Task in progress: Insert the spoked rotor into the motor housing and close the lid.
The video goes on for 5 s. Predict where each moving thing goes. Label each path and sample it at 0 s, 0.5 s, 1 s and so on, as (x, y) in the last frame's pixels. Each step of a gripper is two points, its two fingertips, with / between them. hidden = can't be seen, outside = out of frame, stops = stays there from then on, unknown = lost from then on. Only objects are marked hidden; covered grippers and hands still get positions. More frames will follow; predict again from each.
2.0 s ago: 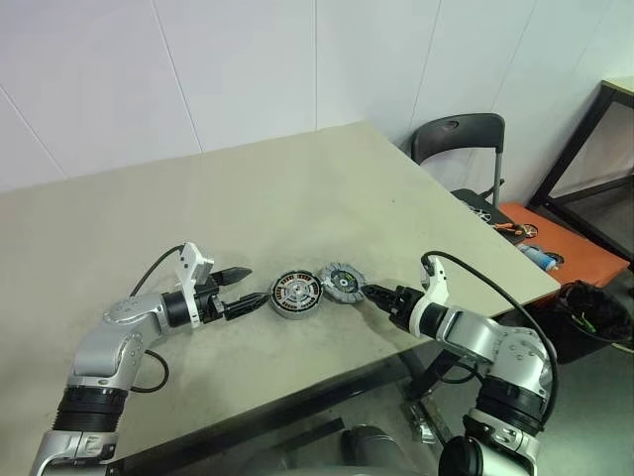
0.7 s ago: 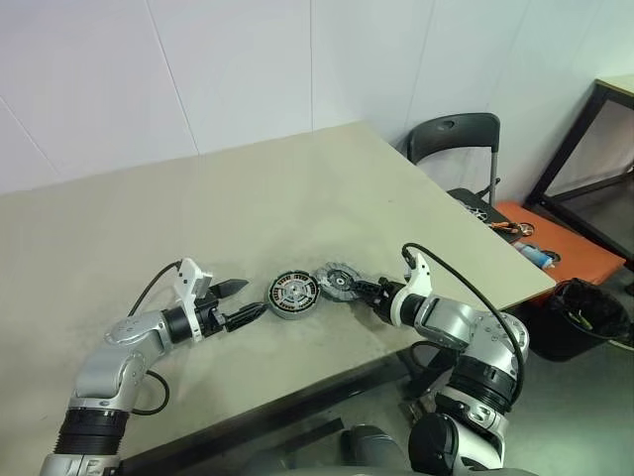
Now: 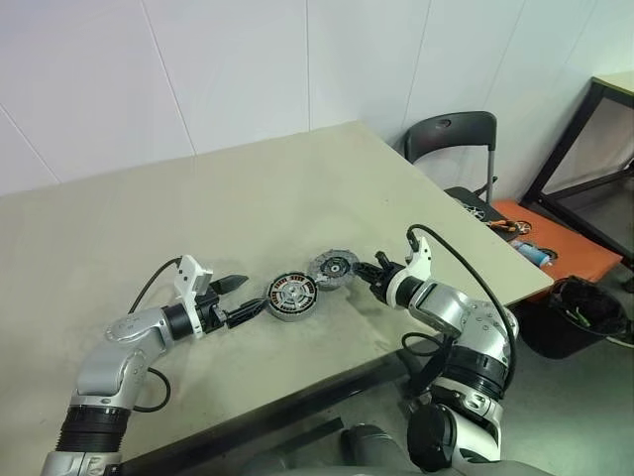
grey round lid: (334, 269) (318, 261) (299, 263) (292, 279) (287, 290) (280, 292) (284, 291) (293, 290) (295, 291) (300, 296) (301, 295)
right gripper: (353, 266)/(354, 271) (332, 262)/(332, 267) (308, 260)/(308, 265) (296, 277)/(295, 283) (291, 292)/(290, 299) (278, 298)/(276, 304) (278, 297)/(270, 304) (286, 297)/(268, 305) (285, 286)/(276, 301) (293, 288)/(292, 306) (285, 283)/(282, 305)

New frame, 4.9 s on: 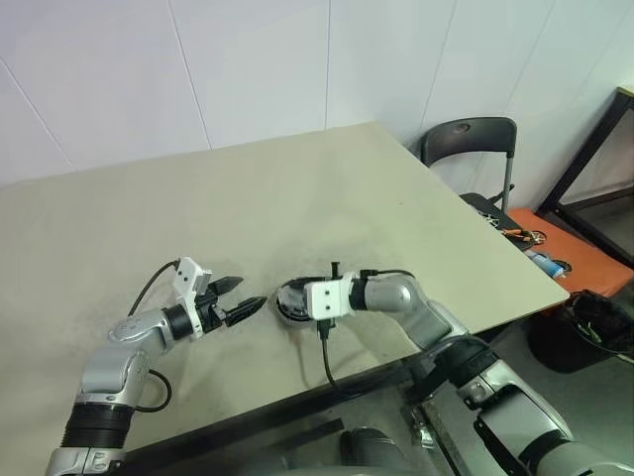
grey round lid: (300, 297) (305, 291) (309, 290) (307, 285) (311, 292) (318, 291) (314, 293) (312, 301) stops
round metal motor housing: (298, 303) (304, 299) (309, 297) (307, 295) (309, 296) (310, 297) (310, 297) (311, 302) stops
right gripper: (283, 285)/(280, 305) (292, 277)/(288, 302) (296, 275)/(293, 300) (297, 263)/(294, 296) (303, 270)/(301, 303) (314, 272)/(316, 302) (331, 291)/(331, 313) (337, 287)/(338, 310) (334, 291)/(334, 316) (317, 291)/(313, 316) (327, 283)/(319, 322)

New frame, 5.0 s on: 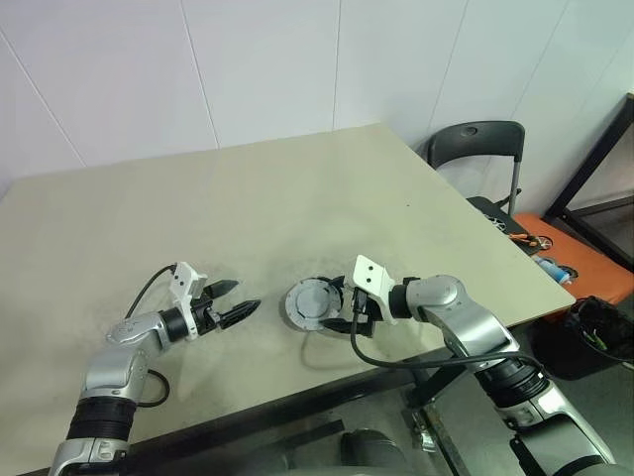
grey round lid: (313, 303) (312, 302) (310, 300) (318, 294) (320, 291) (320, 291) (323, 304) stops
left gripper: (239, 283)/(261, 301) (236, 285)/(258, 302) (236, 280)/(258, 297) (236, 274)/(259, 292) (237, 270)/(259, 287) (238, 270)/(260, 287) (241, 283)/(265, 302) (242, 282)/(266, 300) (267, 249)/(289, 272) (312, 279)/(321, 293) (326, 283)/(337, 298)
right gripper: (327, 283)/(319, 322) (319, 280)/(309, 316) (311, 278)/(301, 310) (322, 275)/(309, 301) (324, 273)/(311, 299) (322, 271)/(311, 302) (322, 283)/(315, 316) stops

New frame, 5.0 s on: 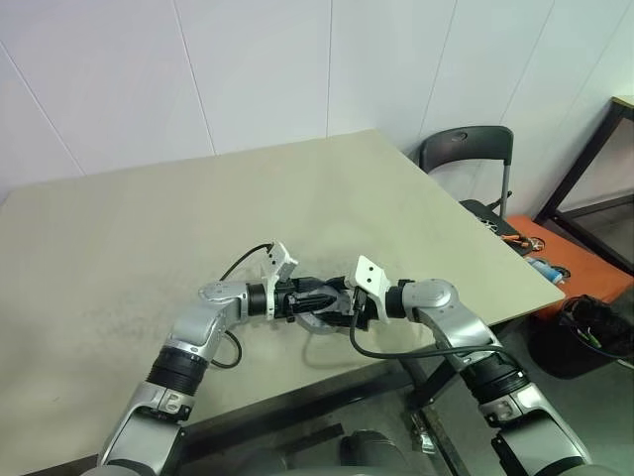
left gripper: (326, 283)/(337, 298) (329, 277)/(332, 281) (326, 282)/(329, 286) (318, 295)/(320, 297) (320, 294)/(322, 297) (320, 296)/(322, 299) (319, 297)/(321, 299) (323, 293)/(325, 296) (324, 292)/(326, 295) (315, 295)/(317, 298) (303, 295)/(305, 297)
right gripper: (323, 283)/(314, 315) (323, 283)/(314, 315) (323, 282)/(314, 315) (322, 283)/(313, 314) (322, 284)/(310, 309) (320, 285)/(310, 313) (318, 285)/(309, 315) (324, 285)/(311, 315) (328, 286)/(317, 319) (333, 279)/(320, 310) (339, 270)/(324, 297)

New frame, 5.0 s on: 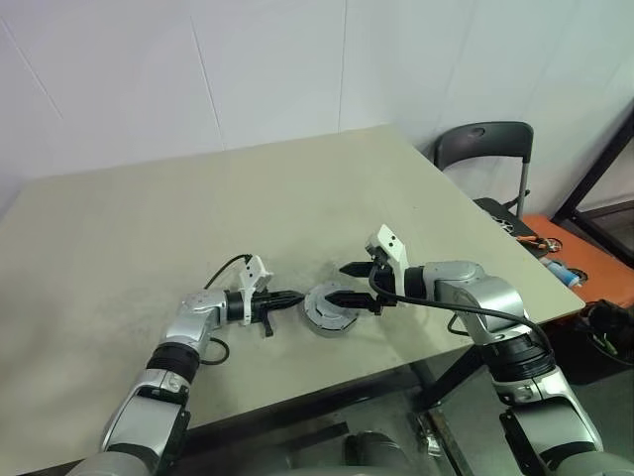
grey round lid: (331, 305) (334, 307) (330, 305) (332, 305) (330, 303) (334, 307) (337, 308) (340, 308) (323, 308) (316, 307) (314, 305)
round metal motor housing: (331, 310) (334, 312) (330, 310) (332, 310) (330, 308) (334, 311) (337, 312) (340, 312) (323, 312) (316, 310) (314, 308)
left gripper: (303, 295)/(305, 297) (301, 262)/(303, 264) (316, 288)/(318, 292) (316, 299)/(318, 302) (311, 298)/(313, 301) (316, 298)/(318, 301) (319, 298)/(322, 300) (324, 295)/(326, 298) (306, 294)/(308, 297) (288, 299)/(290, 301) (283, 285)/(285, 287)
right gripper: (339, 270)/(324, 297) (337, 277)/(322, 302) (340, 274)/(324, 299) (341, 271)/(325, 296) (343, 265)/(326, 288) (349, 273)/(333, 293) (357, 286)/(345, 297) (362, 310)/(361, 314) (320, 312)/(328, 315) (317, 299)/(325, 305) (319, 294)/(327, 302)

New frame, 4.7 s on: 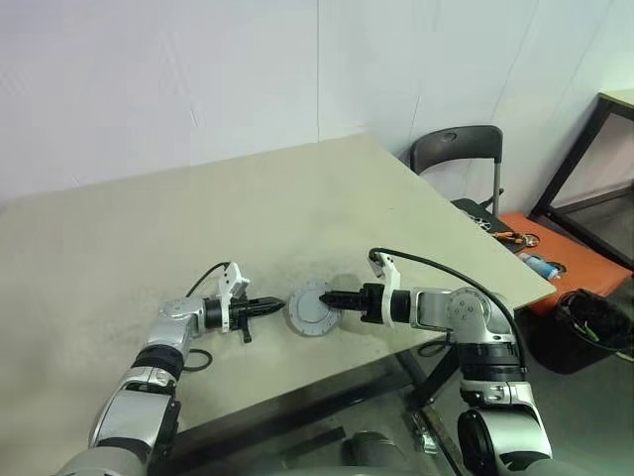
grey round lid: (314, 307) (315, 304) (315, 300) (315, 296) (309, 287) (298, 273) (286, 252) (276, 245) (273, 238) (274, 234) (268, 239)
round metal motor housing: (314, 309) (315, 307) (315, 304) (315, 301) (309, 292) (299, 278) (287, 257) (277, 250) (274, 243) (275, 238) (269, 243)
left gripper: (284, 301)/(286, 303) (281, 274)/(283, 277) (279, 247)/(281, 250) (276, 226)/(278, 228) (267, 230)/(269, 232) (239, 243)/(241, 245) (208, 237)/(209, 239) (239, 238)/(237, 245) (258, 248)/(260, 264) (264, 246)/(267, 265) (255, 238)/(262, 265)
right gripper: (319, 297)/(327, 303) (319, 292)/(327, 300) (320, 286)/(328, 297) (319, 280)/(327, 294) (313, 271)/(322, 288) (304, 255)/(313, 273) (292, 236)/(302, 255) (281, 228)/(292, 247) (278, 221)/(288, 240) (278, 215)/(289, 235) (271, 219)/(283, 240)

